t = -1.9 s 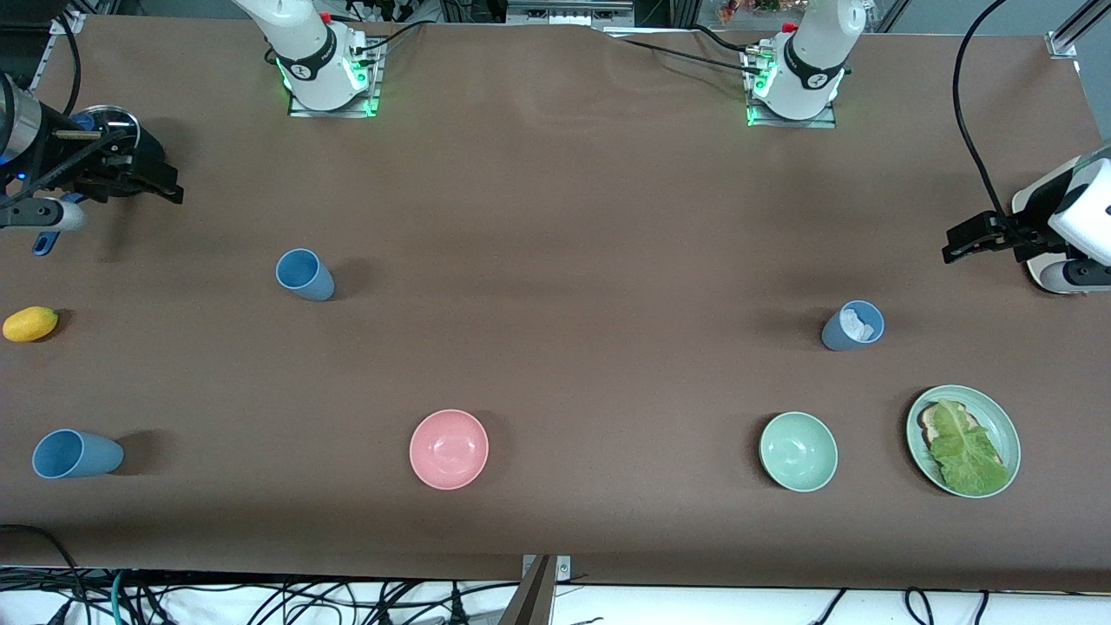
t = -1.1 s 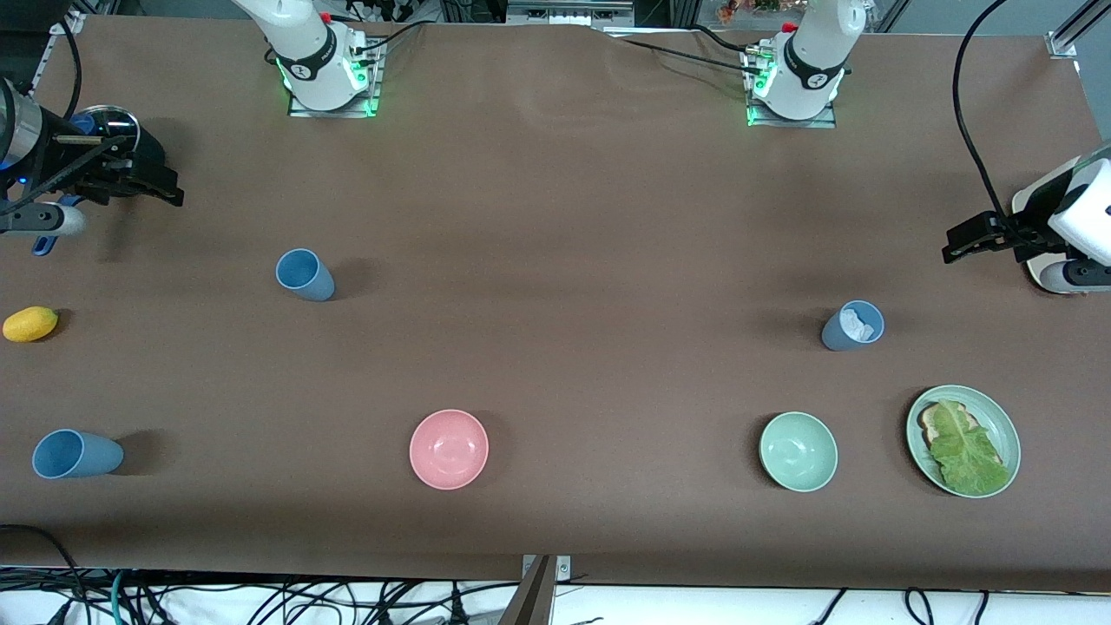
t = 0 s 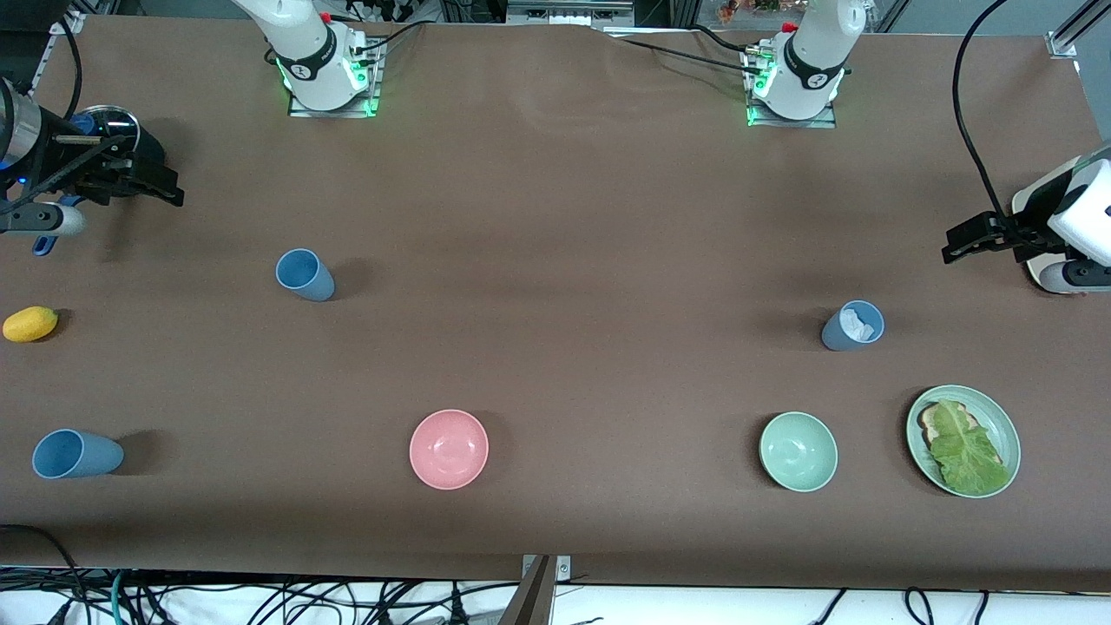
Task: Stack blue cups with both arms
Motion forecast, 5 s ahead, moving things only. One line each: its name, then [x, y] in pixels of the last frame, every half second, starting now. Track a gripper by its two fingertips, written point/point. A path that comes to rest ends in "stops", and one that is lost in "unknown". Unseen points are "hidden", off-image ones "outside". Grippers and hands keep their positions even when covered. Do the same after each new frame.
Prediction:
blue cup with white contents: [852, 325] [852, 325] [852, 325] [852, 325] [852, 325] [852, 325] [852, 325] [852, 325] [813, 323] [758, 321] [694, 316]
robot's left gripper: [945, 256]/[1010, 255] [944, 256]/[1010, 255] [944, 256]/[1010, 255] [944, 256]/[1010, 255] [915, 277]/[974, 275] [903, 311]/[954, 307] [877, 310]/[924, 308] [864, 309]/[909, 307] [867, 312]/[886, 311] [847, 324]/[847, 324] [712, 307]/[713, 307]
robot's right gripper: [112, 199]/[179, 200] [112, 199]/[179, 200] [112, 199]/[180, 200] [112, 200]/[180, 201] [112, 200]/[180, 201] [110, 207]/[177, 207] [111, 225]/[178, 226] [138, 245]/[201, 246] [178, 268]/[235, 267] [227, 278]/[277, 277] [248, 264]/[294, 261]

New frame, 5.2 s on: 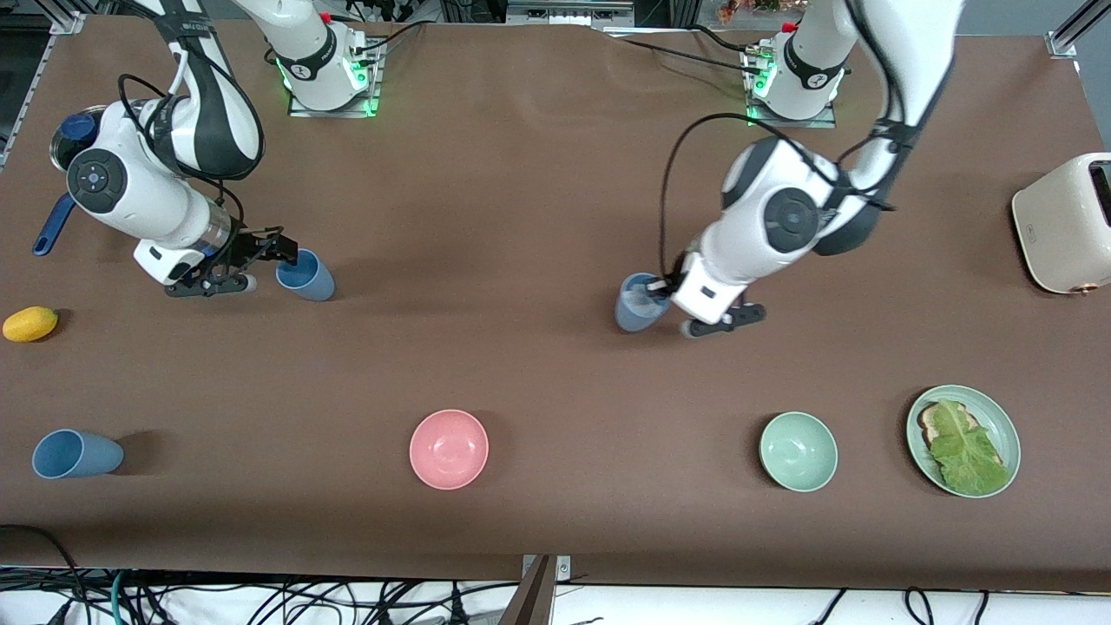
blue cup: [306, 274] [306, 274] [305, 274] [299, 272] [317, 270] [424, 266] [531, 262] [596, 268] [599, 278] [597, 288] [599, 294]
blue cup with white contents: [642, 302] [602, 307] stops
robot's left gripper: [658, 293]/[659, 293] [617, 299]/[617, 299] [615, 310]/[635, 304] [728, 340]/[776, 325] [861, 348]/[910, 338] [927, 322]/[983, 319] [928, 276]/[994, 273] [938, 238]/[1004, 236] [931, 238]/[995, 237] stops
robot's right gripper: [245, 265]/[291, 261] [244, 276]/[287, 272] [260, 274]/[284, 271] [271, 272]/[274, 272] [280, 271]/[283, 271] [409, 261]/[412, 262] [536, 249]/[539, 250] [576, 253]/[579, 254] [574, 262]/[577, 263] [574, 272]/[577, 273] [569, 276]/[581, 280]

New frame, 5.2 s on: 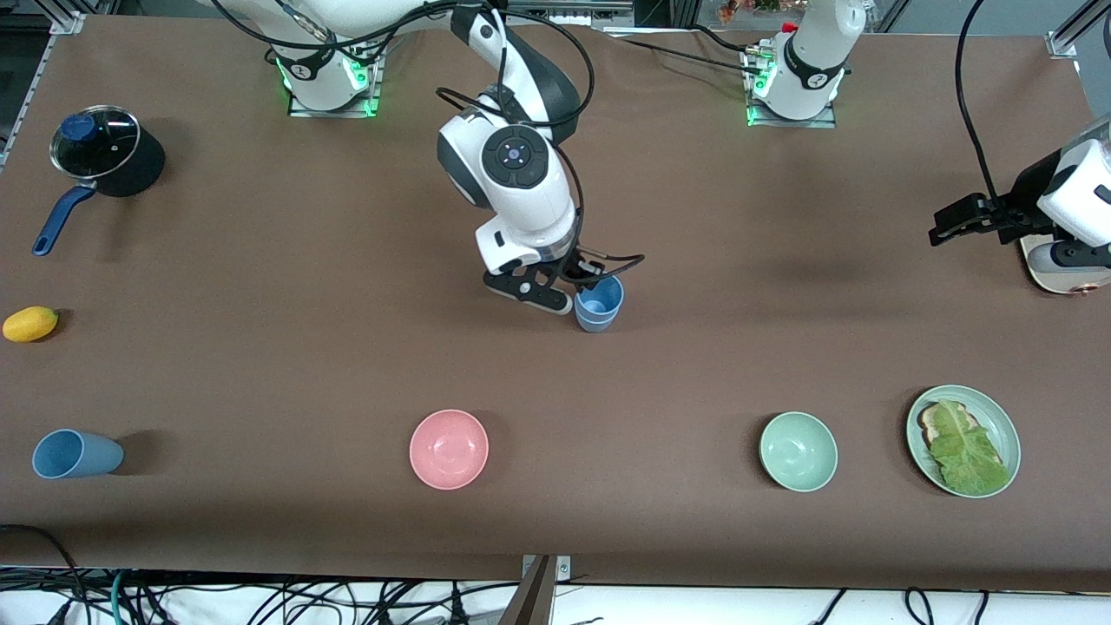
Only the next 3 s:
robot's right gripper: [554, 280]/[579, 288] [420, 301]/[476, 314] [252, 291]/[311, 301] [141, 225]/[202, 234] [130, 206]/[194, 214] [122, 207]/[187, 214] [117, 207]/[183, 214]

